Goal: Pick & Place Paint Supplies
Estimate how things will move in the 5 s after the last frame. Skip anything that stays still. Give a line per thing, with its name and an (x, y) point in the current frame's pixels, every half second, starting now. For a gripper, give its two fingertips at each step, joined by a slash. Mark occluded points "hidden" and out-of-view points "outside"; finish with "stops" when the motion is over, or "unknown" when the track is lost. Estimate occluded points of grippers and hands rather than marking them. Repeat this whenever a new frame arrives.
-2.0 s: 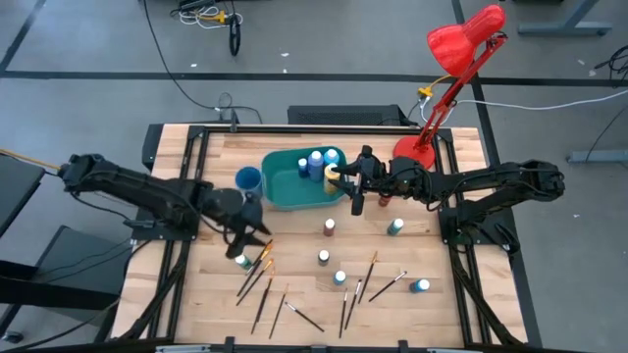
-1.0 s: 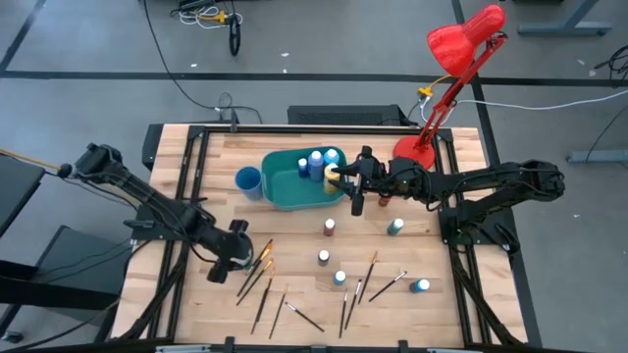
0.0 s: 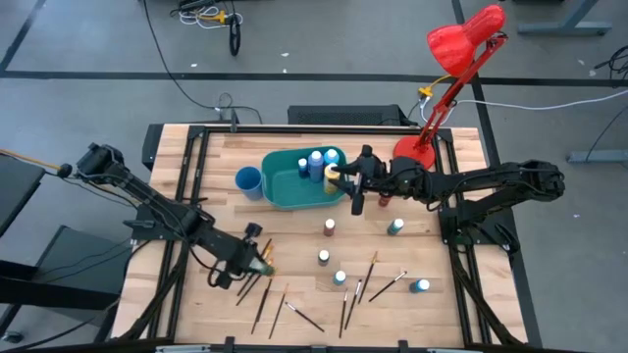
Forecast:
small dark green paint bottle: (264, 269) hidden hidden hidden hidden hidden hidden hidden (302, 178) stops
small dark blue paint bottle: (303, 168) (303, 168) (303, 168) hidden hidden hidden hidden hidden (291, 198) stops
robot's left gripper: (266, 264)/(261, 273) (292, 216)/(289, 225) (309, 184)/(307, 192) (309, 173)/(309, 181) (307, 170)/(307, 178) (310, 164)/(310, 173) (306, 158)/(308, 168) (305, 168)/(307, 178) (303, 180)/(304, 190) (275, 180)/(276, 192) (269, 190)/(269, 201)
robot's right gripper: (328, 179)/(330, 169) (328, 179)/(330, 169) (328, 179)/(330, 168) (328, 179)/(330, 169) (328, 179)/(330, 169) (328, 179)/(330, 169) (328, 179)/(330, 169) (328, 179)/(330, 169) (328, 197)/(328, 186) (326, 227)/(323, 217) (322, 230)/(320, 220)

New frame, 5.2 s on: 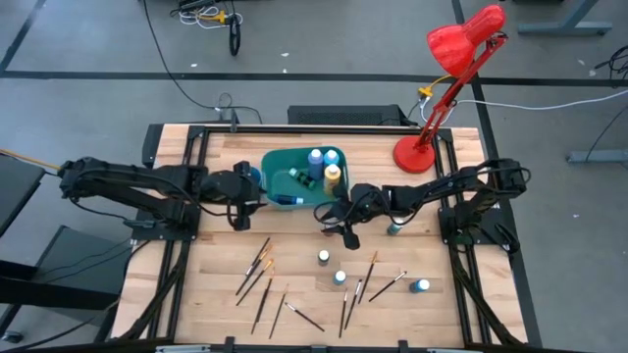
small maroon paint bottle: (329, 227) (329, 227) (329, 227) (329, 227) (329, 227) (329, 227) (329, 228) (324, 222) (321, 204) (330, 194) (332, 193)
robot's right gripper: (322, 233)/(320, 223) (329, 231)/(328, 220) (327, 228)/(328, 217) (327, 229)/(327, 215) (325, 227)/(325, 214) (324, 231)/(324, 219) (324, 231)/(324, 219) (317, 234)/(316, 227) (319, 192)/(321, 185) (327, 192)/(329, 185) (330, 191)/(333, 185)

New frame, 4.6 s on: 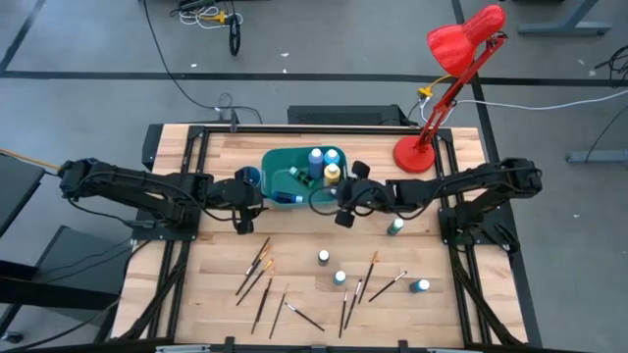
small black paint bottle: (323, 258) (323, 258) (323, 258) (323, 258) (323, 258) (323, 258) (323, 258) (323, 258) (324, 257) (322, 255) (315, 223)
robot's left gripper: (268, 198)/(268, 209) (268, 198)/(268, 209) (268, 198)/(268, 209) (268, 198)/(268, 209) (285, 192)/(287, 202) (288, 198)/(289, 208) (303, 225)/(299, 236) (326, 251)/(322, 261) (329, 250)/(323, 262) (328, 252)/(325, 259) (318, 213)/(317, 222)
robot's right gripper: (329, 193)/(332, 186) (330, 191)/(333, 185) (331, 192)/(334, 186) (330, 190)/(334, 182) (329, 190)/(333, 183) (329, 196)/(332, 187) (331, 230)/(331, 221) stops

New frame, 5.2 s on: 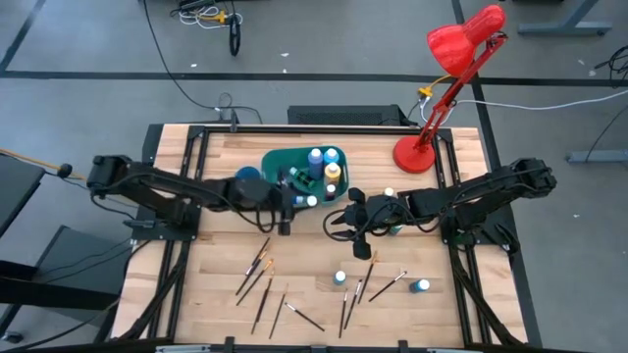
small black paint bottle: (310, 203) (316, 189) (316, 182) stops
robot's left gripper: (314, 195)/(314, 205) (317, 175)/(319, 183) (318, 169)/(320, 177) (318, 167)/(321, 176) (317, 166)/(320, 175) (308, 180)/(309, 189) (286, 194)/(286, 203) (286, 200)/(285, 209) stops
robot's right gripper: (332, 234)/(331, 225) (332, 234)/(331, 224) (332, 234)/(331, 224) (332, 234)/(331, 224) (332, 234)/(331, 224) (327, 249)/(325, 236) (330, 287)/(323, 276) (329, 286)/(323, 276) (334, 290)/(330, 283) (324, 283)/(320, 275) (324, 284)/(320, 275)

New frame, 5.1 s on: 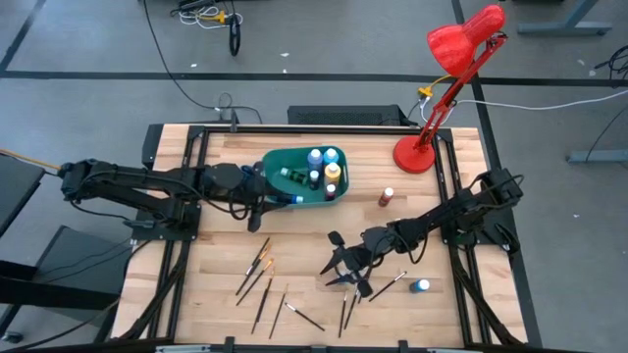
small turquoise paint bottle: (339, 278) (339, 278) (341, 277) (339, 275) (330, 241) (320, 207) (317, 193) stops
robot's right gripper: (326, 287)/(320, 277) (331, 287)/(325, 275) (337, 286)/(331, 275) (334, 280)/(330, 273) (303, 214)/(305, 206) (314, 187)/(319, 182) (314, 182)/(319, 177) (311, 187)/(317, 181) (310, 188)/(316, 181) (306, 188)/(312, 178) (339, 201)/(344, 191)

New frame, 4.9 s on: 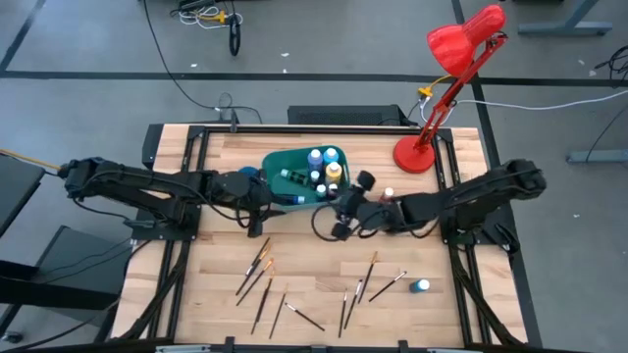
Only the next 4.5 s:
small red paint bottle: (386, 197) hidden hidden hidden hidden hidden (323, 212) (305, 202) (302, 195) hidden
robot's right gripper: (327, 200)/(333, 190) (376, 202)/(385, 191) (382, 197)/(393, 190) (382, 195)/(393, 190) (385, 196)/(393, 192) (364, 206)/(369, 202) (322, 218)/(325, 213) (308, 198)/(311, 192) (314, 191)/(318, 186) (316, 190)/(320, 185)

